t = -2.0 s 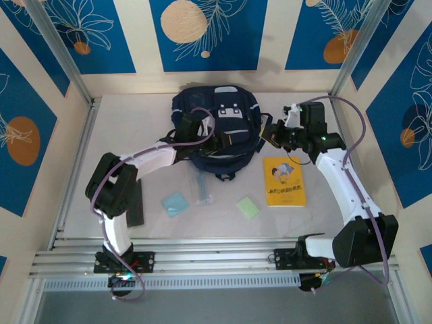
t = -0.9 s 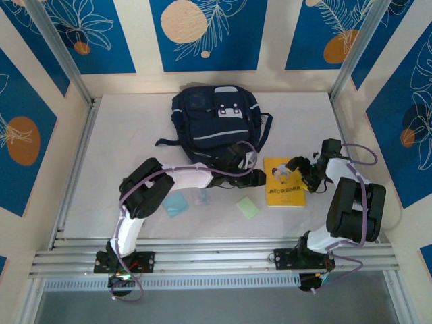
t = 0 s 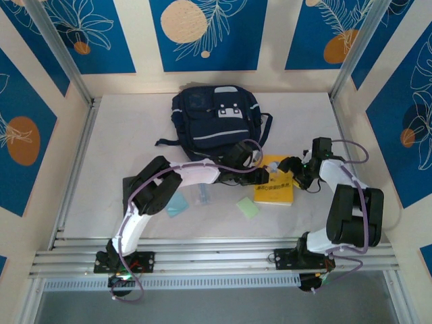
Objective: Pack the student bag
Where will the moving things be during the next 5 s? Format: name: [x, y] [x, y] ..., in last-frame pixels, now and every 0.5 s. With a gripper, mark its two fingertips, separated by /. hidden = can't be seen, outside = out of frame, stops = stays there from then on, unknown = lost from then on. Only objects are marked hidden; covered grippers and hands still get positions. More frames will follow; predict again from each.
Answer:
yellow book: [274, 180] [271, 177] [258, 169] [245, 161] [234, 154] [235, 149] [236, 143] [234, 138] [238, 134] [267, 132] [280, 140]
robot's left gripper: [259, 182]/[269, 181] [258, 183]/[268, 182] [249, 164]/[259, 162] [217, 151]/[227, 144] [217, 156]/[227, 149] [223, 157]/[230, 154] [228, 147]/[230, 147] [224, 135]/[225, 134] [222, 138]/[223, 137] [225, 138]/[235, 138] [222, 155]/[230, 160]
robot's right gripper: [280, 170]/[292, 181] [278, 171]/[281, 173] [283, 155]/[283, 155] [243, 135]/[244, 136] [247, 153]/[247, 153] [246, 155]/[247, 155] [247, 155]/[262, 169] [236, 154]/[245, 172] [237, 150]/[237, 153] [277, 148]/[277, 149] [292, 158]/[292, 159]

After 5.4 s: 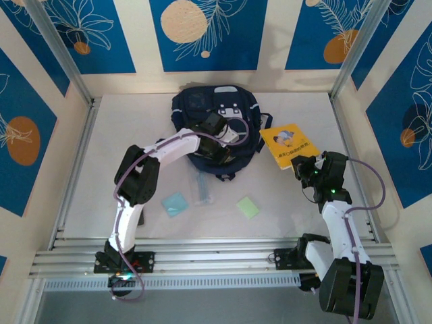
navy blue backpack: [217, 130] [221, 130] [226, 130] [228, 130] [229, 131] [229, 131] [229, 131] [233, 133] [241, 138] stops
yellow book: [290, 146] [283, 148] [258, 149] [238, 130] hidden hidden hidden hidden hidden hidden hidden
robot's left gripper: [225, 158]/[226, 159] [235, 135]/[235, 135] [245, 122]/[245, 122] [250, 121]/[250, 121] [249, 121]/[252, 119] [203, 131]/[214, 125] [184, 136]/[193, 128] [194, 131]/[195, 131] [211, 140]/[212, 140] [213, 145]/[213, 145] [214, 149]/[214, 148]
robot's right gripper: [292, 160]/[292, 162] [296, 163]/[297, 164] [264, 162]/[265, 164] [238, 139]/[238, 141] [245, 139]/[251, 151] [246, 159]/[263, 172] [225, 166]/[245, 175] [214, 169]/[227, 174] [206, 161]/[217, 164] [217, 166]/[227, 169] [228, 167]/[230, 167]

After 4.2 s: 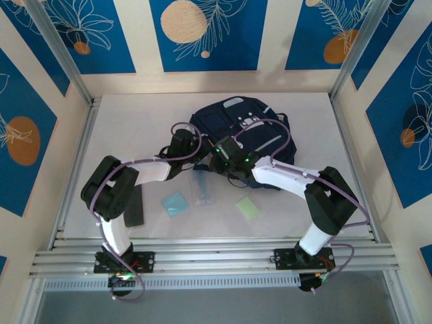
navy blue backpack: [245, 140] [245, 139] [244, 138] [245, 136] [247, 138] [247, 140] [246, 140] [243, 137] [243, 132] stops
robot's left gripper: [212, 145]/[213, 145] [213, 148]/[214, 148] [214, 148]/[214, 148] [211, 140]/[211, 140] [210, 134]/[218, 127] [220, 161]/[229, 153] [225, 157]/[226, 156] [217, 147]/[218, 147] [196, 144]/[211, 136] [213, 164]/[225, 153] [216, 160]/[216, 160]
robot's right gripper: [215, 165]/[225, 169] [220, 168]/[229, 170] [229, 167]/[230, 167] [234, 179]/[235, 179] [242, 181]/[242, 181] [224, 171]/[224, 171] [238, 179]/[238, 179] [264, 180]/[265, 180] [241, 168]/[241, 168] [231, 162]/[231, 162] [247, 180]/[247, 180]

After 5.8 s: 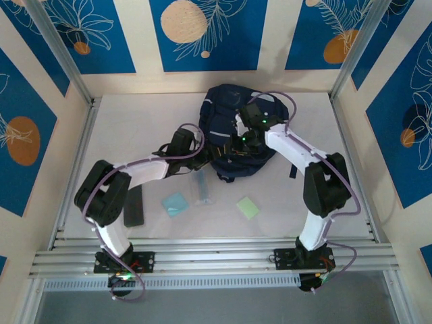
navy blue backpack: [242, 130] [241, 130] [242, 131] [247, 129] [248, 129] [248, 128] [248, 128] [248, 128] [249, 128] stops
robot's left gripper: [210, 161]/[219, 155] [207, 160]/[217, 154] [207, 162]/[215, 155] [217, 153]/[218, 153] [214, 150]/[214, 150] [214, 151]/[214, 151] [214, 151]/[215, 150] [215, 150]/[215, 150] [218, 151]/[218, 151] stops
robot's right gripper: [227, 153]/[235, 153] [223, 158]/[227, 158] [227, 158]/[227, 158] [240, 165]/[240, 165] [243, 174]/[257, 176] [233, 154]/[245, 157] [220, 150]/[228, 152] [225, 165]/[231, 167] [227, 166]/[234, 169] [231, 160]/[239, 164] [238, 164]/[238, 164]

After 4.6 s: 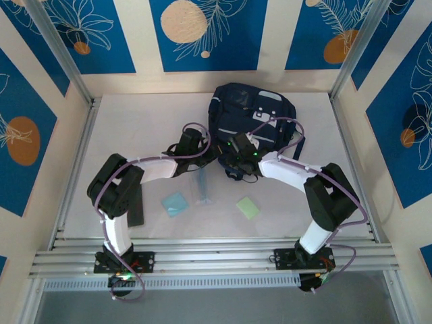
robot's left gripper: [221, 153]/[221, 152] [222, 150]/[223, 150] [225, 148]/[225, 148] [207, 143]/[207, 143] [212, 145]/[212, 145] [215, 145]/[215, 145] [214, 144]/[214, 144] [212, 141]/[212, 140] [206, 136]/[207, 136] [195, 150]/[207, 140] [206, 163]/[215, 154]
robot's right gripper: [233, 160]/[239, 163] [239, 166]/[239, 166] [247, 171]/[247, 171] [260, 180]/[260, 181] [231, 175]/[239, 176] [233, 164]/[240, 166] [236, 165]/[237, 165] [245, 167]/[246, 167] [247, 169]/[248, 168] [229, 166]/[230, 166] [226, 169]/[227, 168]

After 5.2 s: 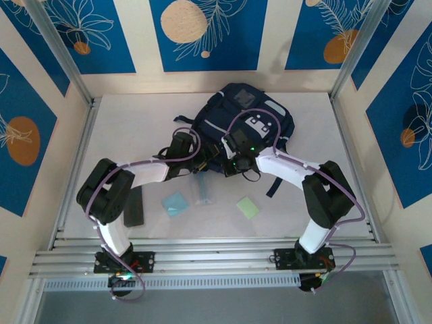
navy blue backpack: [243, 129] [246, 129] [244, 128] [243, 127] [241, 127] [237, 129] [236, 130] stops
robot's left gripper: [206, 162]/[216, 152] [213, 157]/[214, 157] [206, 151]/[206, 151] [204, 149]/[204, 149] [202, 145]/[203, 145] [195, 153]/[195, 153] [194, 153]/[195, 153] [194, 151]/[194, 151] [193, 151]/[194, 151] [193, 151]/[194, 151] [190, 150]/[190, 150]
robot's right gripper: [226, 170]/[227, 169] [231, 172]/[232, 172] [263, 168]/[264, 168] [269, 163]/[270, 163] [251, 158]/[265, 157] [245, 145]/[261, 149] [245, 143]/[263, 148] [233, 151]/[248, 155] [244, 143]/[261, 145] [245, 144]/[262, 147] [238, 146]/[252, 151]

